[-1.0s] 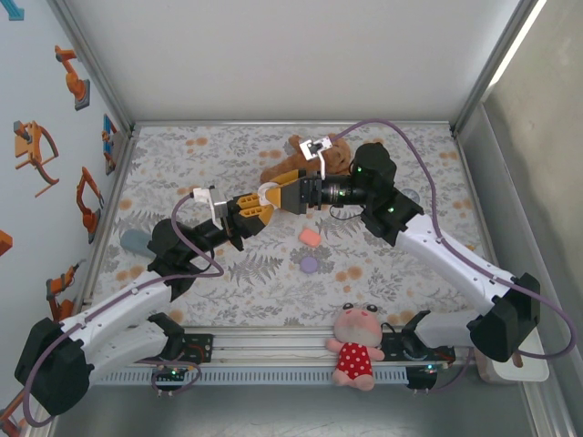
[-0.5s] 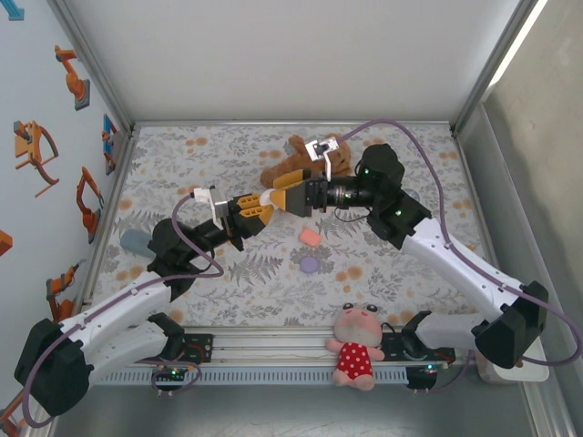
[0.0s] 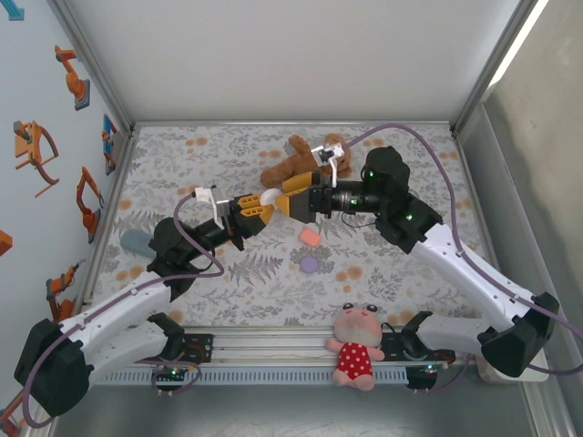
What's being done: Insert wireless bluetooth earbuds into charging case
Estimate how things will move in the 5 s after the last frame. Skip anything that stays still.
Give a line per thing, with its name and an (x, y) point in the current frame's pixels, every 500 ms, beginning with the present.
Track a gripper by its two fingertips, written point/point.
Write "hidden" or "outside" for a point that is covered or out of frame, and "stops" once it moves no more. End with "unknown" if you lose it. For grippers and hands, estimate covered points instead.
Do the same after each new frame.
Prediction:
white round earbud case: (271, 199) (267, 204) (260, 221) (262, 236) (270, 247) (278, 252) (282, 256) stops
robot's left gripper: (271, 202)/(273, 207) (266, 206)/(268, 211) (258, 224)/(260, 229) (260, 237)/(263, 239) (269, 250)/(272, 251) (282, 251)/(286, 251) (283, 258)/(288, 257) (276, 252)/(289, 251) (243, 221)/(264, 222) (180, 213)/(210, 208) (156, 216)/(188, 207)
robot's right gripper: (276, 201)/(282, 188) (288, 201)/(301, 183) (299, 198)/(321, 182) (302, 194)/(326, 181) (307, 193)/(333, 183) (311, 197)/(338, 187) (314, 200)/(342, 188) (325, 198)/(354, 188) (356, 188)/(389, 185) (385, 199)/(420, 200) (394, 206)/(427, 210)

